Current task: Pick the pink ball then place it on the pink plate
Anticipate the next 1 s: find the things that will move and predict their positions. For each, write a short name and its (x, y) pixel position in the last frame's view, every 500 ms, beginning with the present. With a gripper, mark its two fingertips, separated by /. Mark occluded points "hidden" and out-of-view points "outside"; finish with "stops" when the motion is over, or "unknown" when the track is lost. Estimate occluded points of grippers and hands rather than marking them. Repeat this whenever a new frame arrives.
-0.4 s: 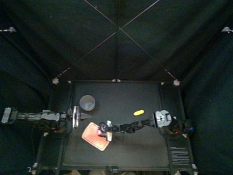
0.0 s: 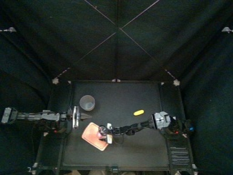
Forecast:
right gripper: (99, 139)/(99, 129) (102, 131)/(104, 122) (114, 125)/(115, 116)

